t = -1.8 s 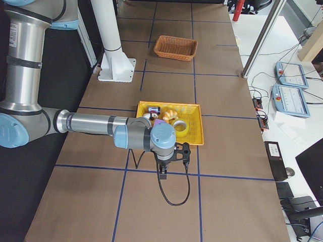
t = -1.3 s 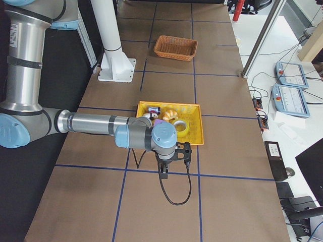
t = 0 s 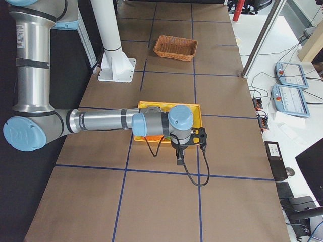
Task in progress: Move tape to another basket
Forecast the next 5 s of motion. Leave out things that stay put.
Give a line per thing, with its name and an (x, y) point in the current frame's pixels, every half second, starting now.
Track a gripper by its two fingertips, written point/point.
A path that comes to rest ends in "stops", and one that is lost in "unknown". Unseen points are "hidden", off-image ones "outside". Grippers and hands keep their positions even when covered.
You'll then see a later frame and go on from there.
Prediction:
yellow tape roll: hidden hidden (180, 128) (180, 128) (180, 128) (180, 128) (180, 128) (180, 127) (181, 126) (183, 118) (185, 102)
robot's right gripper: (176, 147)/(176, 165) (189, 128)/(191, 144) (187, 116)/(187, 131) (184, 118)/(184, 131) (183, 122)/(184, 135) (182, 126)/(182, 138) (181, 127)/(181, 139) (180, 129)/(181, 140) (181, 132)/(181, 135) (183, 124)/(183, 127) (185, 110)/(185, 113)

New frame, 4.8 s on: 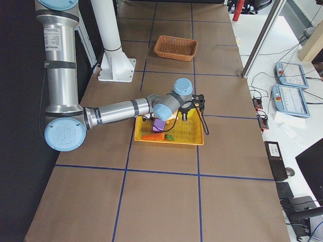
yellow tape roll: (185, 110) (185, 90) (184, 70) (178, 56) (171, 45) (164, 34) (158, 29) (154, 25) stops
robot's left gripper: outside/(181, 1) outside/(184, 3) (188, 9)/(188, 12) (189, 17)/(191, 17) (185, 20)/(188, 16) (176, 21)/(182, 13) (165, 20)/(172, 11) (160, 20)/(166, 11) (154, 22)/(161, 13) (152, 25)/(159, 16) (152, 24)/(158, 17)
robot's right gripper: (184, 117)/(184, 120) (185, 99)/(185, 102) (182, 81)/(182, 84) (178, 64)/(177, 66) (170, 51)/(169, 54) (164, 41)/(163, 43) (156, 33)/(155, 36) (153, 31)/(152, 34) stops

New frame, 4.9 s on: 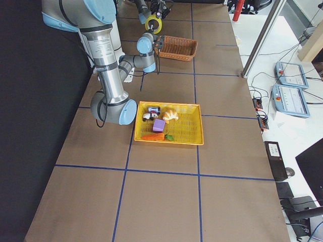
yellow tape roll: (153, 25) (152, 24) (150, 22) (154, 25) (160, 28) (166, 31) (169, 35) (169, 39) (170, 43) (171, 44) (171, 46)
robot's left gripper: (152, 24)/(158, 17) (153, 23)/(156, 19) (153, 22)/(155, 20) (155, 21)/(156, 19) (164, 22)/(165, 20) (168, 31)/(169, 30) (171, 39)/(172, 39) (171, 46)/(171, 47) (170, 47)/(170, 48) (171, 47)/(171, 49) (172, 41)/(173, 46)
robot's right gripper: (152, 30)/(152, 33) (152, 30)/(151, 33) (153, 26)/(150, 38) (153, 26)/(150, 38) (161, 31)/(158, 43) (178, 46)/(175, 59) (185, 66)/(184, 79) (190, 86)/(191, 99) (191, 104)/(195, 117) (189, 113)/(194, 127) (186, 120)/(192, 134)

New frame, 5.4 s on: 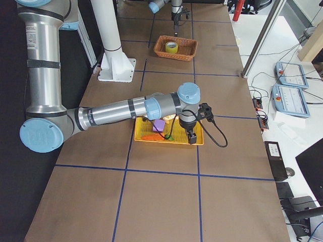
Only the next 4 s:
robot's left gripper: (176, 31)/(176, 37) (181, 15)/(179, 19) (181, 1)/(180, 5) outside outside stops
robot's right gripper: (184, 128)/(190, 143) (180, 144)/(185, 161) (171, 153)/(174, 171) (167, 155)/(168, 174) (169, 153)/(169, 172) (169, 151)/(170, 169) stops

